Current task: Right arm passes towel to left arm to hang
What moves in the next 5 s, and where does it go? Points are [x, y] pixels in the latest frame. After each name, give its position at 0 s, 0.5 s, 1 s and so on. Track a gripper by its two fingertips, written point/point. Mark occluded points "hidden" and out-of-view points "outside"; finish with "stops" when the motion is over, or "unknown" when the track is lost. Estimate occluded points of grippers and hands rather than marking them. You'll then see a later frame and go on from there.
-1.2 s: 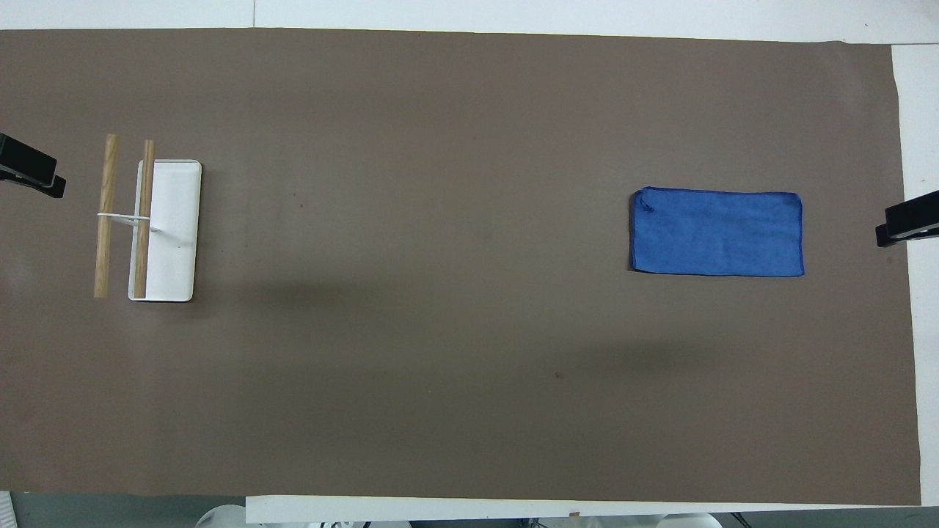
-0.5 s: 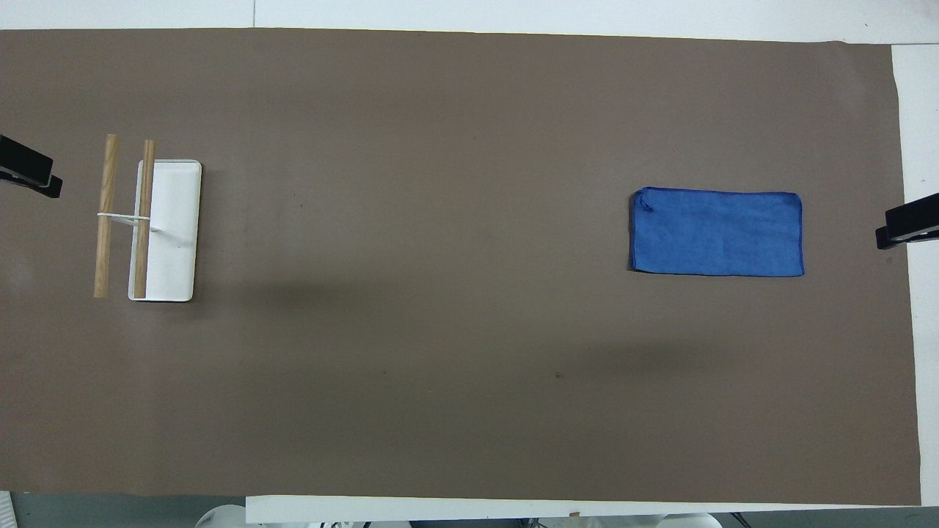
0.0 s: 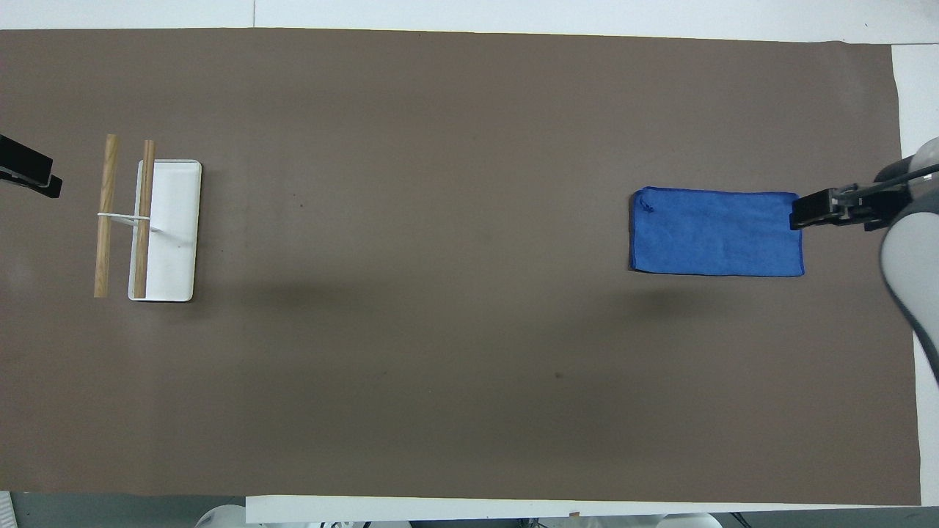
blue towel: [717, 232] [717, 232] [717, 232] [717, 234] [703, 238] [612, 237] [491, 240] [435, 255] [423, 258] stops
left gripper: [62, 180]/[59, 197] [62, 180]/[59, 197] [62, 180]/[59, 197] [62, 180]/[59, 197] [60, 181]/[56, 197] [123, 179]/[85, 204] [243, 178]/[174, 224] [361, 193]/[319, 261] [391, 209]/[357, 270] [386, 225]/[365, 262] [384, 242]/[376, 254]
right gripper: [791, 216]/[792, 229] [732, 237]/[734, 249] [709, 239]/[711, 252] [711, 243]/[712, 253] [709, 241]/[712, 249] [626, 227]/[626, 236] [507, 218]/[505, 227] [448, 226]/[447, 234] [432, 231]/[432, 238] stops

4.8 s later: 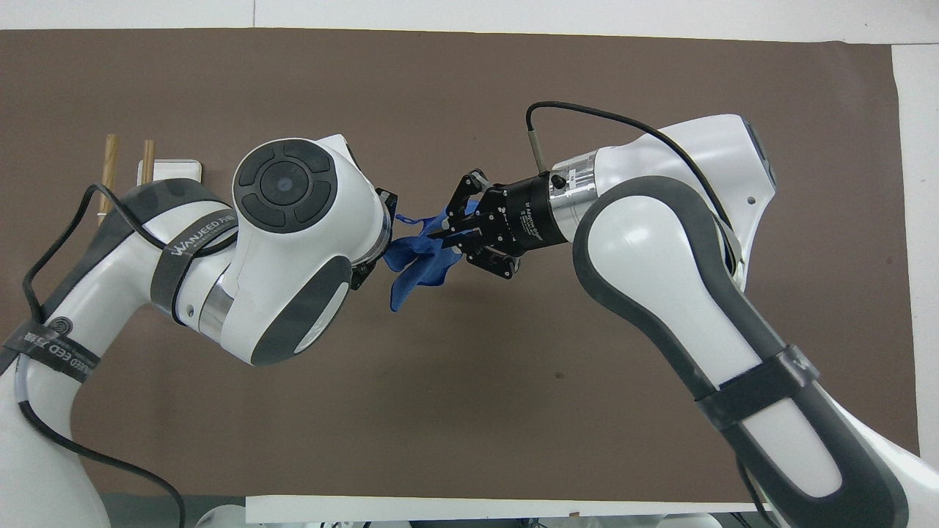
blue towel: [423, 257] [420, 260] [405, 277] [375, 242] [233, 209] [117, 202] [117, 201] [109, 199] [134, 202] stops
left gripper: [384, 242]/[377, 254] [381, 243]/[374, 255] [368, 252]/[359, 262] [323, 238]/[316, 248] [161, 175]/[154, 184] [4, 170]/[0, 180] outside outside outside [74, 168]/[36, 198] [72, 185]/[70, 202]
right gripper: [430, 232]/[430, 239] [430, 231]/[434, 243] [447, 221]/[471, 261] [582, 201]/[585, 219] [797, 210]/[798, 225] [894, 226]/[896, 243] [871, 224]/[874, 243] [864, 236]/[867, 254] [883, 245]/[886, 263] stops

